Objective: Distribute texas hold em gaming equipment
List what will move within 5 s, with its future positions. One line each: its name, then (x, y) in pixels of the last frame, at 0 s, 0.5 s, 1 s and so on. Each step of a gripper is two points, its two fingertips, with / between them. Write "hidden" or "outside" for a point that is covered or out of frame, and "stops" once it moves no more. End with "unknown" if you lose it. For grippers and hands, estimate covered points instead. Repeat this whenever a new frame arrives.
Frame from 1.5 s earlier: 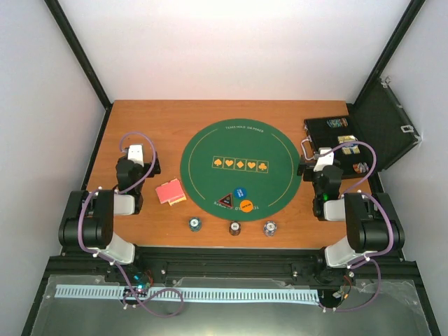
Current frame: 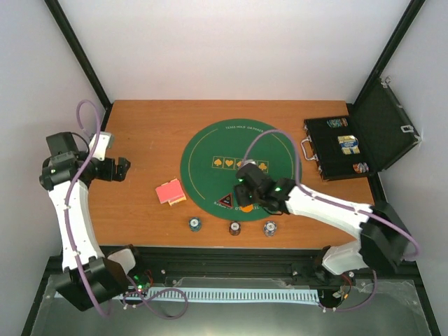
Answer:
black and red triangular all-in marker: (226, 201) hidden hidden hidden hidden hidden (196, 169) stops
robot's left gripper: (103, 160)/(129, 164) (109, 165)/(133, 165) (112, 159)/(135, 159) (114, 158)/(136, 156) (117, 160)/(138, 159) (120, 161)/(140, 161) stops
robot's right gripper: (236, 191)/(252, 185) (220, 200)/(233, 195) (220, 208)/(232, 203) (225, 209)/(234, 204) (214, 195)/(221, 192) (197, 178)/(203, 175) (207, 183)/(222, 176) (231, 201)/(247, 194) (234, 194)/(245, 190) (235, 187)/(247, 183) (233, 196)/(250, 191)

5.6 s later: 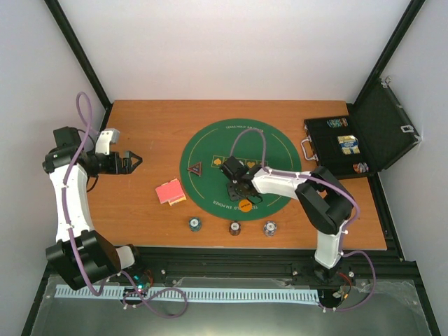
robot's right gripper: (234, 193)/(244, 190) (234, 168)/(242, 166) (237, 144)/(246, 143) (236, 153)/(250, 150) (235, 204)/(251, 197) (235, 205)/(251, 199) (238, 206)/(252, 201) (254, 203)/(267, 201) (267, 200)/(280, 199) (269, 195)/(286, 193) (231, 192)/(255, 184)

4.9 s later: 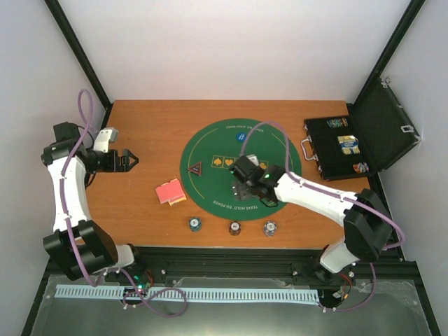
blue-green poker chip: (195, 223) hidden hidden hidden hidden hidden hidden hidden hidden hidden (208, 175)
robot's left gripper: (116, 161)/(138, 161) (115, 173)/(137, 172) (114, 171)/(137, 170) (114, 169)/(137, 168) (113, 168)/(136, 167) stops
robot's right gripper: (238, 189)/(263, 182) (190, 225)/(213, 209) (188, 230)/(207, 217) (187, 229)/(201, 219) (187, 229)/(201, 218) (190, 227)/(200, 220) (189, 223)/(198, 216) (195, 181)/(205, 175) (207, 177)/(215, 173) (205, 179)/(214, 175) (200, 176)/(214, 169)

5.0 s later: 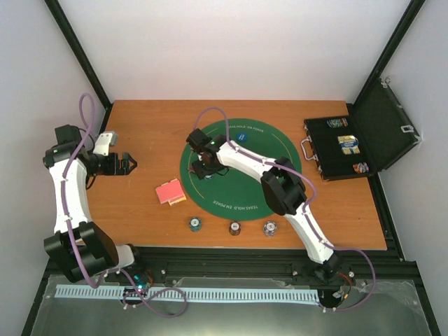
robot's right gripper: (200, 175)/(214, 168) (185, 195)/(205, 182) (183, 223)/(201, 208) (186, 227)/(199, 216) (187, 226)/(199, 216) (190, 225)/(198, 218) (190, 224)/(199, 217) (194, 208)/(203, 201) (232, 144)/(242, 142) (240, 153)/(249, 151) (232, 145)/(241, 143)

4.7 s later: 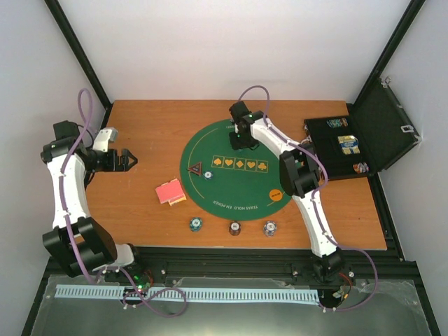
robot's right gripper: (235, 148)/(244, 146) (231, 146)/(240, 144) (228, 146)/(242, 144) (229, 145)/(244, 143) (232, 138)/(246, 138) (229, 145)/(248, 142) (186, 212)/(205, 197) (186, 226)/(201, 213) (190, 228)/(202, 218) (191, 227)/(199, 220) (189, 224)/(197, 217)

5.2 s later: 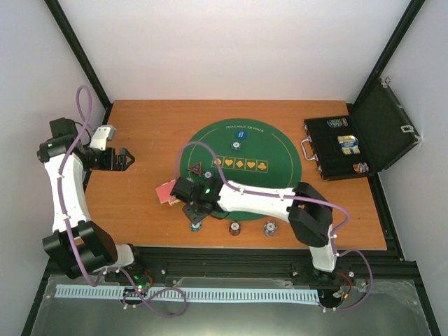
robot's right gripper: (193, 213)/(202, 206) (237, 146)/(247, 144) (245, 144)/(254, 142) (244, 144)/(253, 143) (256, 174)/(266, 172) (252, 190)/(262, 188) (256, 196)/(266, 194) (250, 187)/(268, 183) (221, 215)/(241, 205) (227, 228)/(244, 219) (229, 229)/(241, 223)

